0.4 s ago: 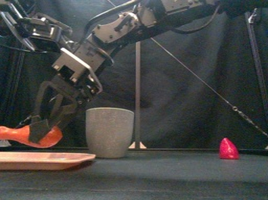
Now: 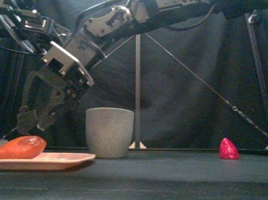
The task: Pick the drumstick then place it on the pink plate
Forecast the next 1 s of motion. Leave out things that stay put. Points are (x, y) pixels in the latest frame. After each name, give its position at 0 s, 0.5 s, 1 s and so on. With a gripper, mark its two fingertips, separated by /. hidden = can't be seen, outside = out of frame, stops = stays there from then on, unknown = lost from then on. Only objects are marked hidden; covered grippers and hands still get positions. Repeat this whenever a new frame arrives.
right gripper: (22, 134)/(41, 129) (31, 127)/(47, 124) (83, 28)/(89, 51)

